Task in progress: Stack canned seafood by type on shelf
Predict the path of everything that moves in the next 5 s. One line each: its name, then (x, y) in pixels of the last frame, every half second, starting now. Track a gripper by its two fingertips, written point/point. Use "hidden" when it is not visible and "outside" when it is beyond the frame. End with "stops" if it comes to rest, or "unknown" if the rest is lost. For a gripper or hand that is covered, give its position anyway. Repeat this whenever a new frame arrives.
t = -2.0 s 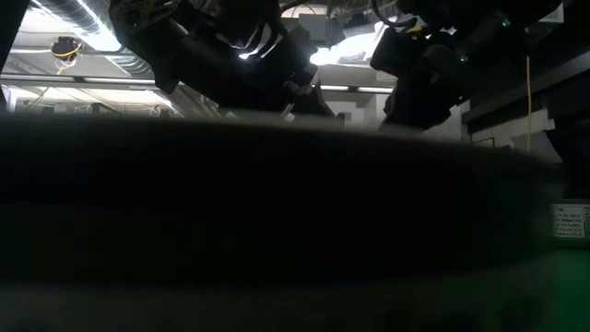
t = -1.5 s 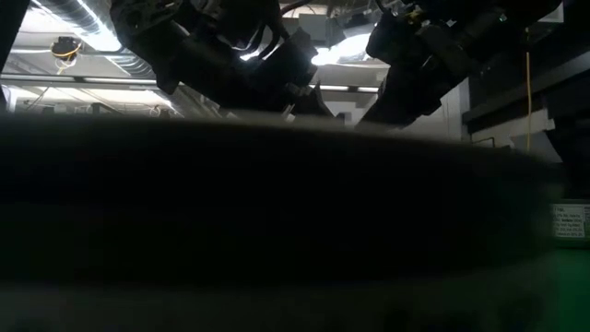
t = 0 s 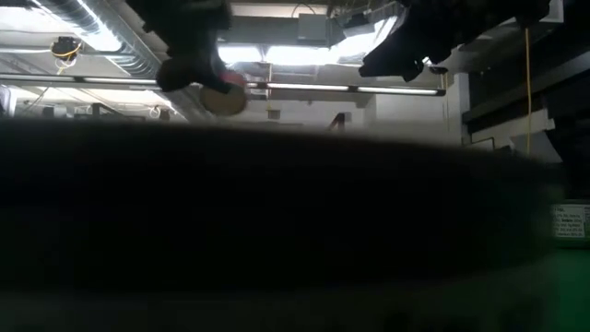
red seafood can: (224, 93) (186, 112) hidden hidden hidden hidden hidden hidden hidden hidden hidden
robot's left gripper: (232, 81)/(230, 91) (189, 107)/(188, 117) (192, 131)/(191, 140) (189, 140)/(187, 150) (192, 137)/(189, 153) (198, 138)/(192, 154) (205, 134)/(199, 148) (215, 125)/(211, 139) (232, 109)/(231, 120) (247, 65)/(232, 41) (217, 58)/(100, 36)
robot's right gripper: (364, 62)/(360, 72) (368, 70)/(363, 79) (368, 69)/(363, 79) (368, 70)/(363, 79) (368, 70)/(363, 79) (368, 70)/(363, 79) (368, 70)/(363, 79) (369, 72)/(364, 81) (371, 72)/(365, 82) (374, 76)/(368, 85) (374, 77)/(368, 86)

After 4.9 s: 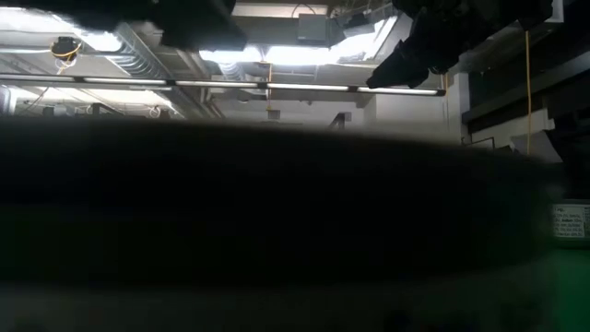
green tuna can: (263, 231) (263, 231) (263, 231) (263, 231) (260, 231) (256, 231) (256, 231) (256, 231) (301, 231) (357, 231) (381, 222)
robot's left gripper: (240, 37)/(153, 4) (169, 138)/(13, 209) (230, 71)/(104, 148) (197, 18)/outside (227, 75)/outside (257, 47)/(35, 93) (149, 116)/outside (150, 169)/outside (163, 195)/outside (289, 197)/(251, 222) (331, 201)/(322, 209)
robot's right gripper: (374, 76)/(368, 86) (376, 80)/(370, 89) (377, 81)/(371, 90) (377, 81)/(371, 90) (377, 82)/(371, 90) (381, 89)/(374, 96) stops

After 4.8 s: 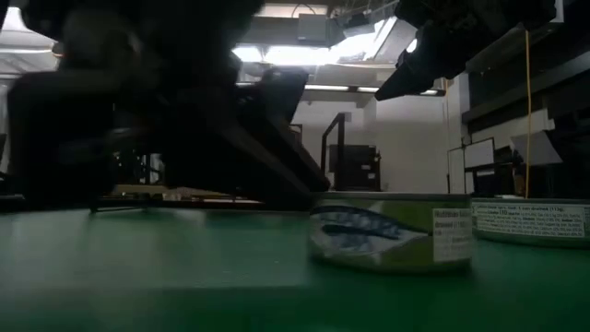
green tuna can: (390, 231) (369, 208) (347, 185) (341, 184) (335, 185) (326, 186) (316, 187) (308, 187) (301, 188) stops
robot's left gripper: (317, 201)/(303, 211) (341, 202)/(336, 208) (326, 217)/(320, 223) (316, 230)/(310, 236) (321, 213)/(318, 220) (320, 209)/(317, 215) (315, 159)/(315, 160) (278, 182)/(278, 182) (284, 184)/(285, 184) (301, 170)/(301, 170) (306, 172)/(306, 172)
robot's right gripper: (382, 90)/(376, 98) (391, 81)/(382, 94) (397, 91)/(386, 105) (406, 119)/(392, 132) (399, 110)/(382, 121) (393, 110)/(370, 121) (389, 111)/(347, 92) (353, 144)/(322, 110) (332, 181)/(305, 140) (327, 173)/(302, 135) (329, 170)/(303, 137)

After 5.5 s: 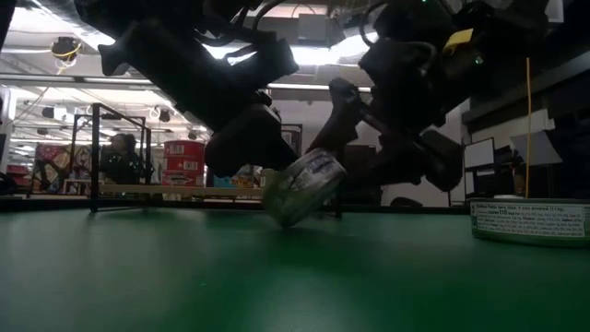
green tuna can: (303, 188) (292, 207) (289, 211) (289, 211) (289, 211) (289, 211) (289, 211) (290, 208) (291, 204) (297, 200) (305, 195)
robot's left gripper: (306, 172)/(306, 172) (306, 172)/(306, 172) (317, 155)/(317, 156) (317, 143)/(317, 143) (285, 177)/(285, 177) (287, 176)/(286, 178) (277, 196)/(269, 207) (277, 200)/(275, 202) (285, 195)/(285, 195) (309, 173)/(309, 174) (319, 167)/(319, 167)
robot's right gripper: (338, 185)/(309, 155) (338, 194)/(310, 166) (335, 191)/(313, 169) (333, 191)/(313, 169) (333, 191)/(313, 169) (333, 190)/(313, 169) (333, 190)/(313, 169) (327, 181)/(308, 160) (331, 183)/(309, 162) (338, 193)/(315, 171) (336, 197)/(317, 174)

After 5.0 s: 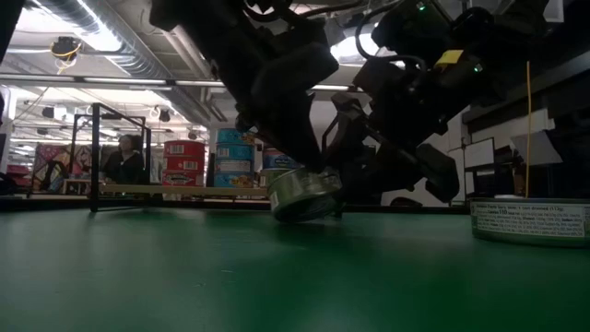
green tuna can: (305, 195) (313, 194) (317, 190) (308, 181) (293, 163) (286, 153) (285, 151) (283, 150) (282, 149) (280, 138) (277, 139)
robot's left gripper: (319, 167)/(319, 167) (328, 165)/(328, 165) (334, 160)/(334, 160) (324, 135)/(329, 133) (288, 118)/(285, 123) (285, 116)/(280, 126) (284, 117)/(282, 126) (284, 118)/(282, 126) (283, 121)/(281, 127) (285, 123)/(283, 131) (277, 118)/(276, 129)
robot's right gripper: (336, 197)/(317, 174) (339, 201)/(320, 179) (338, 201)/(322, 180) (331, 193)/(321, 179) (300, 154)/(296, 146) (307, 162)/(303, 156) (305, 159)/(301, 154) (292, 141)/(290, 137) (291, 141)/(289, 135) (338, 116)/(331, 113) (369, 81)/(353, 93)

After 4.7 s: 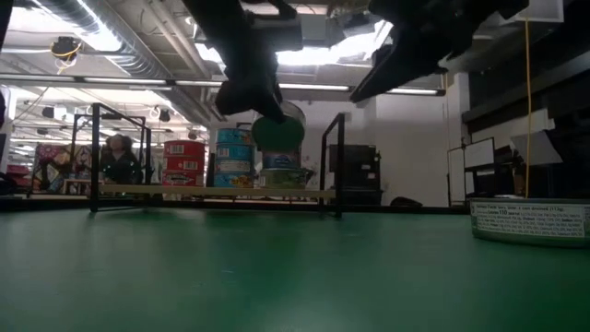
green tuna can: (278, 127) (276, 147) (277, 155) (281, 154) (281, 156) (282, 157) stops
robot's left gripper: (283, 111)/(282, 121) (278, 127)/(278, 138) (284, 136)/(283, 146) (289, 144)/(286, 159) (292, 141)/(285, 161) (294, 140)/(282, 160) (290, 143)/(278, 163) (278, 138)/(266, 159) (278, 125)/(273, 147) (292, 129)/(294, 140) (298, 122)/(301, 131)
robot's right gripper: (359, 97)/(350, 102) (369, 81)/(353, 93) (370, 82)/(354, 94) (372, 86)/(356, 97) (374, 87)/(357, 98) (373, 87)/(357, 98) (374, 87)/(357, 98) (385, 100)/(366, 109) (427, 118)/(401, 127) (477, 101)/(448, 133) outside/(542, 156)

